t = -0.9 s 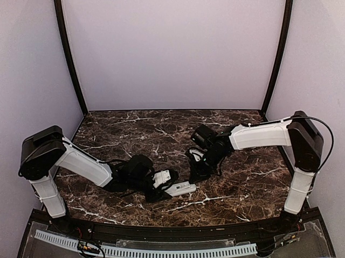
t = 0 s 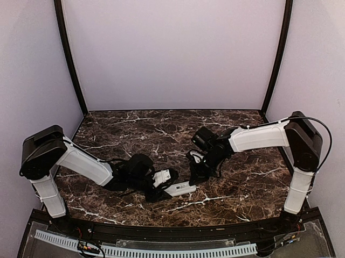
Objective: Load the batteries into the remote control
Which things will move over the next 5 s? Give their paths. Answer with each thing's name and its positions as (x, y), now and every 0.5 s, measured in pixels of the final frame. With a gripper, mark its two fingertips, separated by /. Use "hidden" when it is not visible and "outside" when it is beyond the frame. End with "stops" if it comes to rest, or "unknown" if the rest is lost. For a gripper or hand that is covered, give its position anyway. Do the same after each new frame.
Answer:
robot's left gripper: (168, 188)/(171, 198) (169, 187)/(171, 198) (169, 187)/(171, 198) (170, 187)/(172, 198) (170, 187)/(172, 198) (160, 168)/(167, 187) (127, 144)/(146, 153) (127, 150)/(145, 158) (125, 149)/(142, 157) (124, 144)/(140, 153) (122, 144)/(138, 153)
robot's right gripper: (189, 184)/(189, 184) (189, 185)/(190, 185) (187, 185)/(192, 183) (188, 182)/(190, 181) (186, 185)/(186, 185) (176, 172)/(190, 164) (172, 202)/(169, 181) (173, 202)/(170, 185) (166, 197)/(166, 188) (161, 188)/(162, 173) (166, 198)/(171, 183)

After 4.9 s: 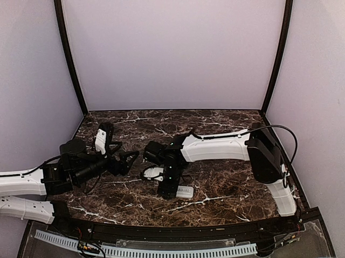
white remote control: (176, 191) (176, 191) (173, 182) (160, 140) (152, 135) (150, 133) (144, 145) (139, 170) (139, 174) stops
robot's left gripper: (122, 144)/(138, 153) (123, 144)/(139, 153) (124, 144)/(139, 153) (142, 145)/(150, 164) (155, 131)/(159, 147) (157, 134)/(159, 144) (140, 149)/(151, 150) (132, 173)/(144, 172) (134, 179)/(146, 177) (129, 178)/(147, 177) (87, 135)/(107, 125)
robot's right gripper: (166, 198)/(170, 183) (169, 195)/(172, 186) (167, 191)/(170, 183) (151, 133)/(155, 126) (145, 134)/(145, 126) (144, 133)/(145, 124) (157, 124)/(175, 113) (169, 140)/(189, 130) (171, 144)/(191, 134) (173, 145)/(194, 135) (238, 130)/(255, 134)

